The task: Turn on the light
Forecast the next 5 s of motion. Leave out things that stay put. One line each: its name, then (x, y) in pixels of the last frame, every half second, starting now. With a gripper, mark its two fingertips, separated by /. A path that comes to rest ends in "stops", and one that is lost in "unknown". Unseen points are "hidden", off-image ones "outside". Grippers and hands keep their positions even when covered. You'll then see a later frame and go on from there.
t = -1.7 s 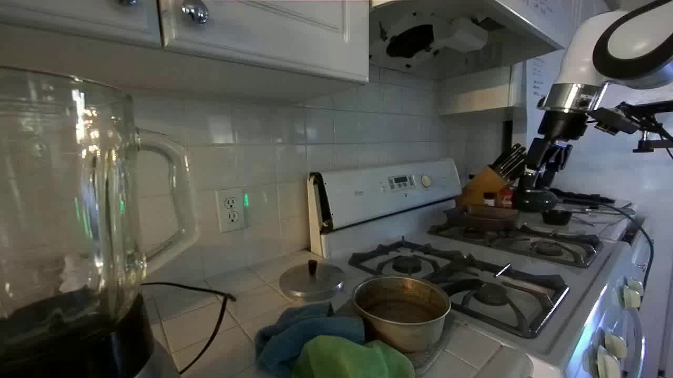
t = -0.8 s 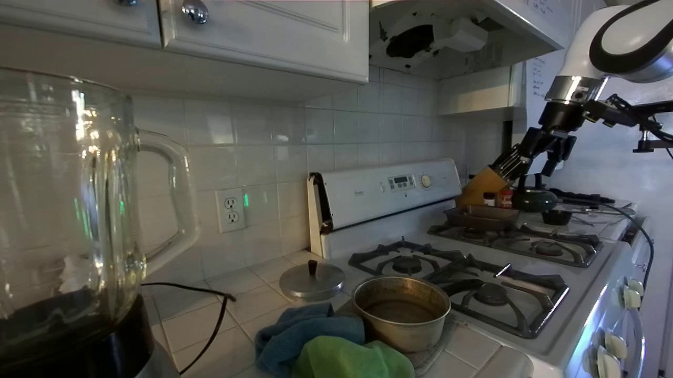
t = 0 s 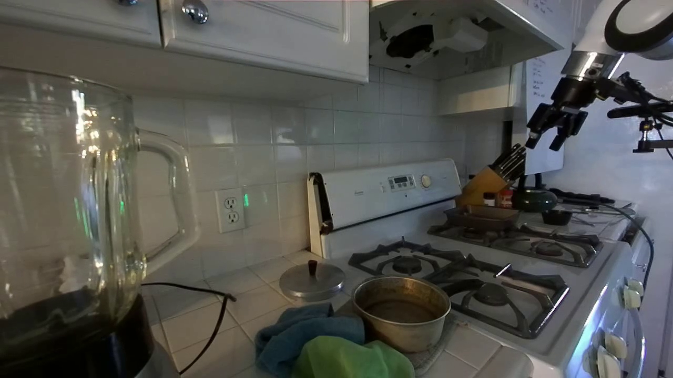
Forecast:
gripper: (553, 150)/(530, 148) (571, 120)/(555, 123) (580, 90)/(567, 94) (594, 69)/(580, 72) (604, 42)/(589, 45) (604, 24)/(586, 27) (606, 12)/(586, 13) (595, 10)/(571, 9) (574, 6)/outside stops

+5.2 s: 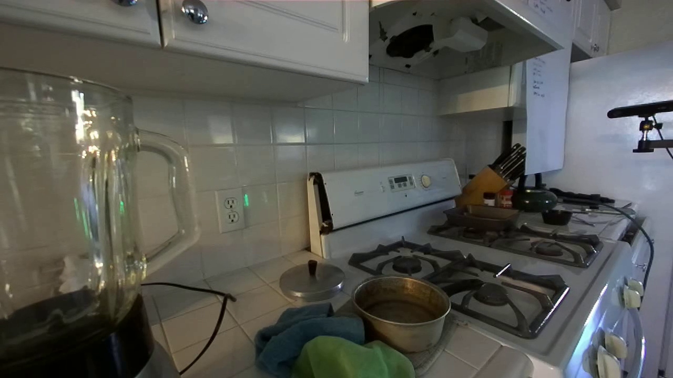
gripper: outside outside outside outside/(515, 1) (527, 1)/(512, 5) (521, 6)/(506, 12) (523, 2)/(508, 9) (526, 4)/(513, 12) (524, 6)/(513, 14) (520, 9)/(510, 16) (516, 13)/(510, 17)

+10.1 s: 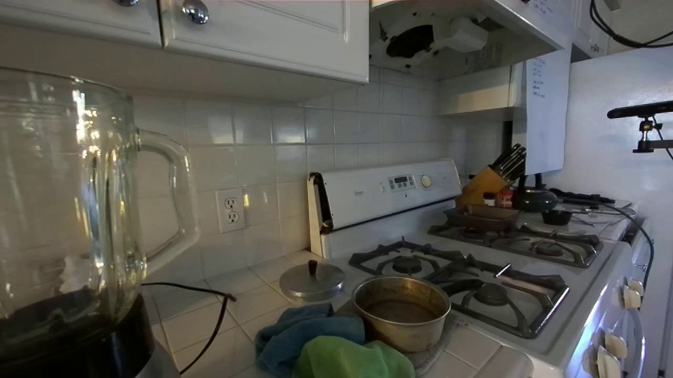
gripper: (512, 15)/(510, 16) (513, 15)/(510, 15) (513, 15)/(510, 15) (526, 20)/(516, 22) (526, 23)/(516, 26) (522, 21)/(513, 24) (518, 19)/(511, 21) (513, 19)/(510, 21) stops

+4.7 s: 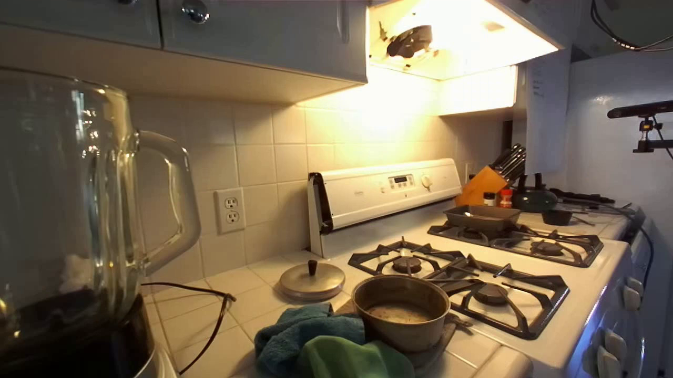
gripper: (511, 15)/(510, 16) (512, 16)/(510, 16) (513, 15)/(510, 16) (513, 15)/(510, 15) (513, 15)/(510, 15) (514, 16)/(510, 15) (528, 16)/(512, 15) (542, 7)/(522, 7) outside outside outside

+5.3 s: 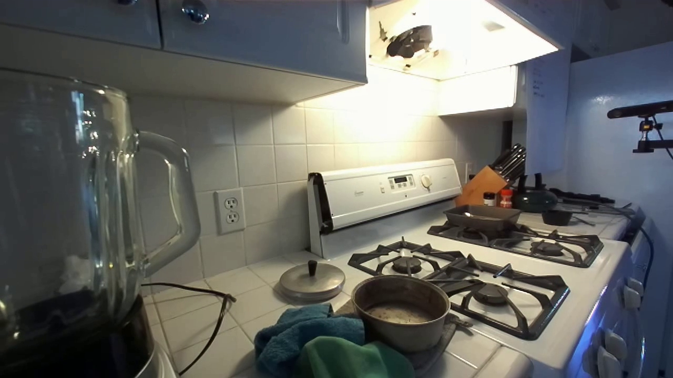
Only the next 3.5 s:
gripper: outside (604, 11)/(603, 11) (628, 15)/(628, 15) (643, 34)/(638, 33) (652, 44)/(649, 43) (660, 46)/(656, 45) (618, 61)/(606, 56) (603, 79)/(590, 70)

